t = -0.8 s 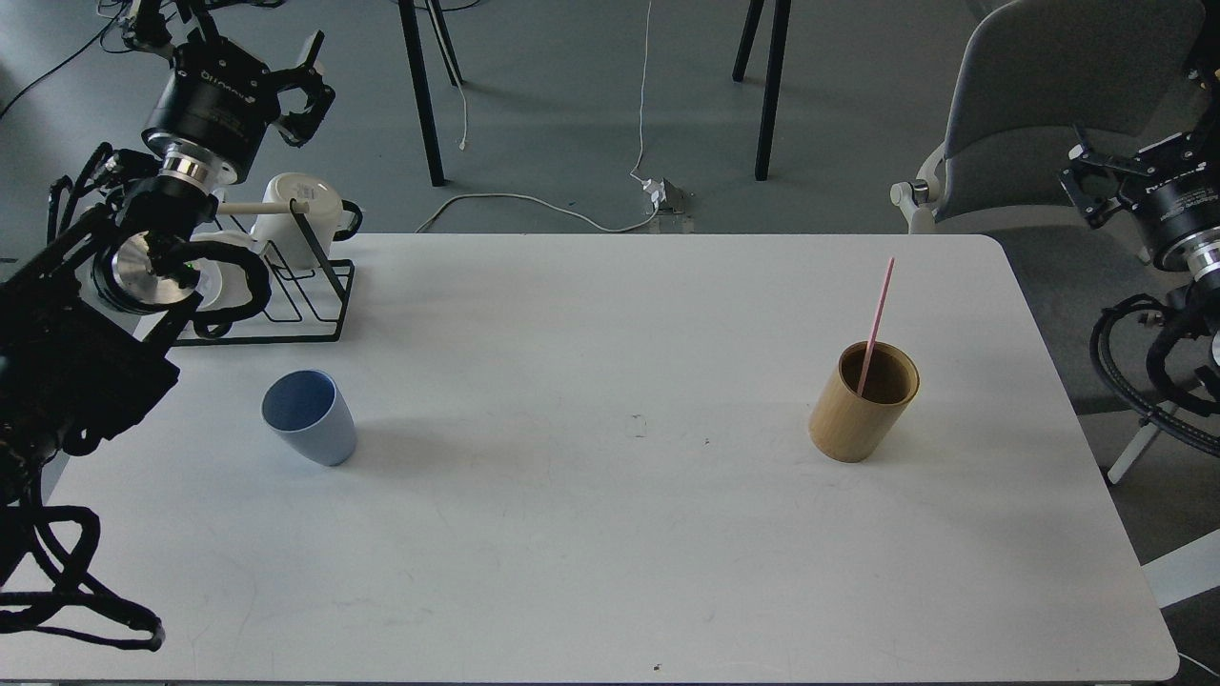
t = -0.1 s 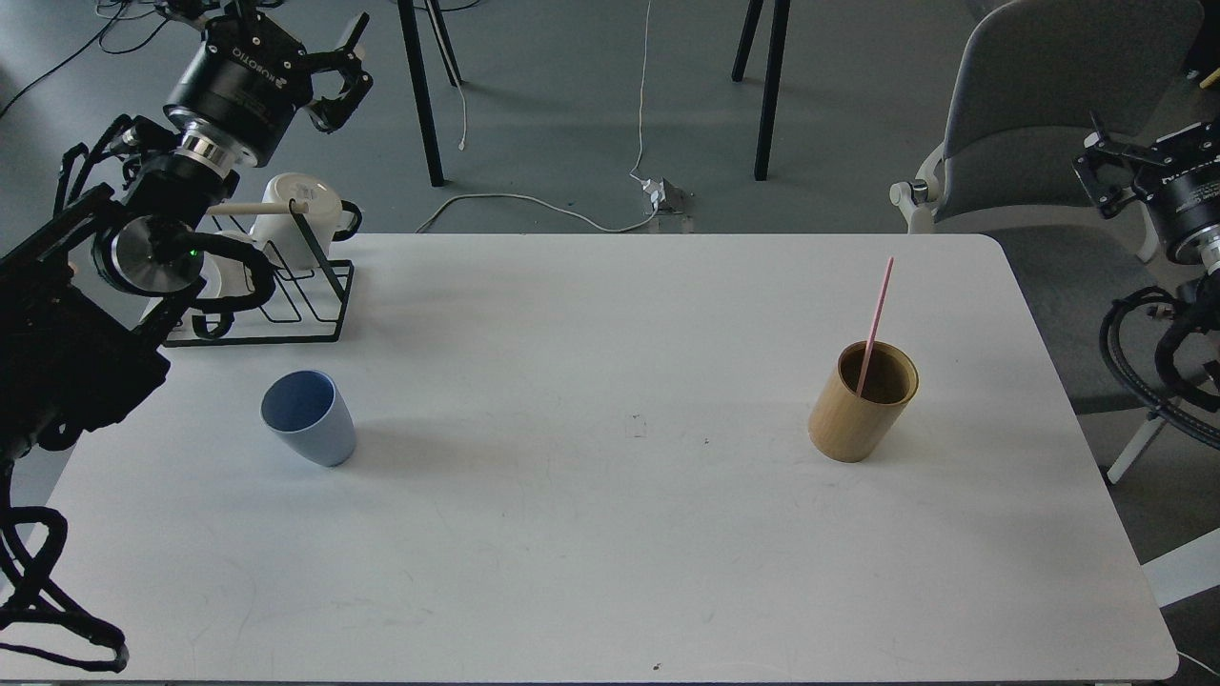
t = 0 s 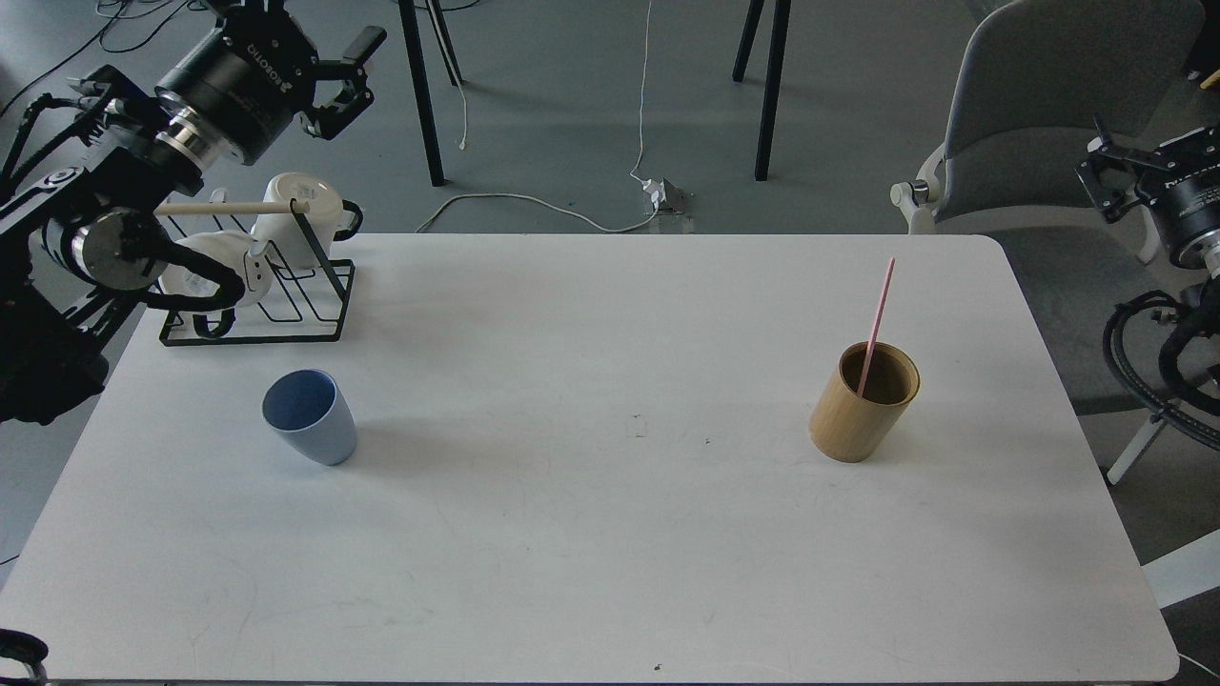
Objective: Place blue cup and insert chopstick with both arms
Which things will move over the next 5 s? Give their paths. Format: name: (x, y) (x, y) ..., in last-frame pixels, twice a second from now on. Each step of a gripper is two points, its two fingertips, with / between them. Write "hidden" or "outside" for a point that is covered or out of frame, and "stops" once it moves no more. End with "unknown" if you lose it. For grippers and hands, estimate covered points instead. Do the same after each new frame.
blue cup: (309, 417) (309, 417) (309, 417) (320, 408) (337, 395) (538, 382) (661, 423) (646, 439) stops
robot's left gripper: outside/(388, 46) (363, 179)/(317, 188) (311, 345)/(272, 326) (288, 387)/(272, 377) (295, 370)/(293, 368) (554, 284)/(553, 282) (641, 385)/(639, 383) (632, 399)/(627, 389) (645, 377)/(611, 336) (592, 12)/(575, 89) outside/(417, 43)
robot's right gripper: outside/(1106, 110) outside/(1120, 111) outside/(1134, 109) outside/(1138, 107) outside/(1145, 108) outside outside outside outside outside (987, 58)/(1003, 121)

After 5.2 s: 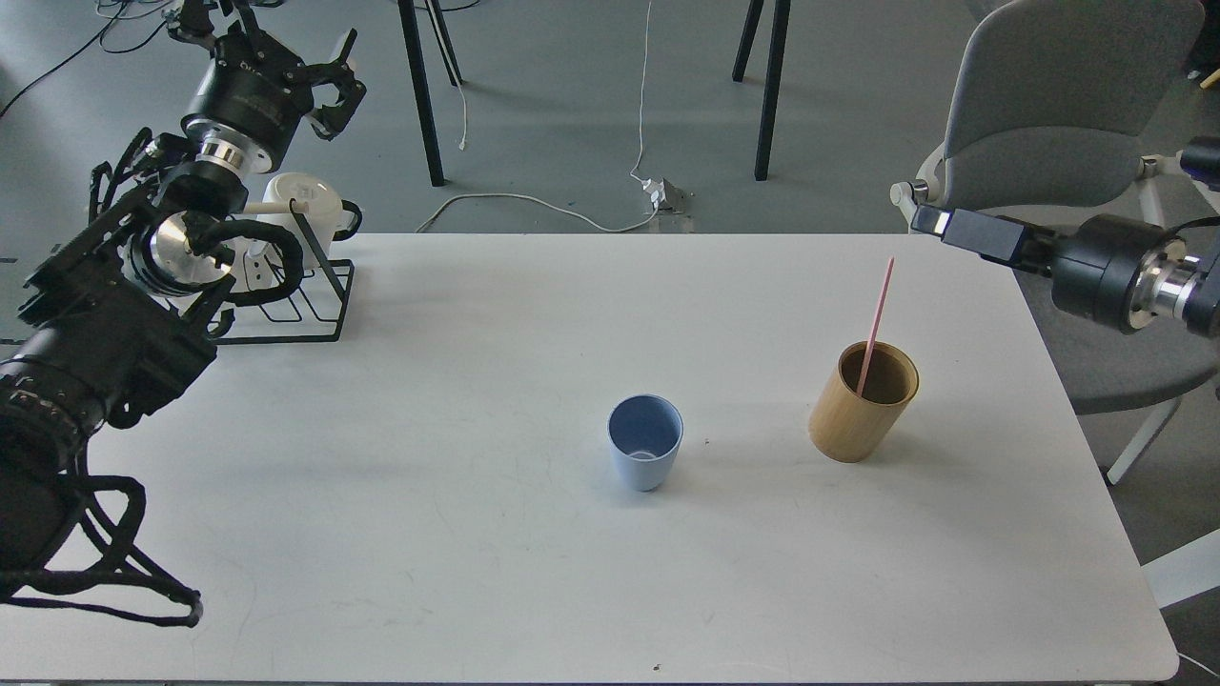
pink chopstick: (871, 347) (871, 347) (871, 347) (873, 345) (794, 325) (713, 305) (663, 314) (647, 360) (632, 390) stops
robot's left gripper: outside/(367, 42) outside/(339, 46) outside/(339, 49) outside/(332, 47) outside/(323, 46) stops
robot's right gripper: (924, 193)/(975, 215) (863, 303)/(903, 303) (854, 310)/(869, 309) (873, 308)/(874, 308) (904, 220)/(905, 220) (767, 160)/(768, 160) (659, 266)/(659, 266) (638, 306)/(644, 303) (630, 320)/(648, 313) (711, 72)/(751, 111) outside

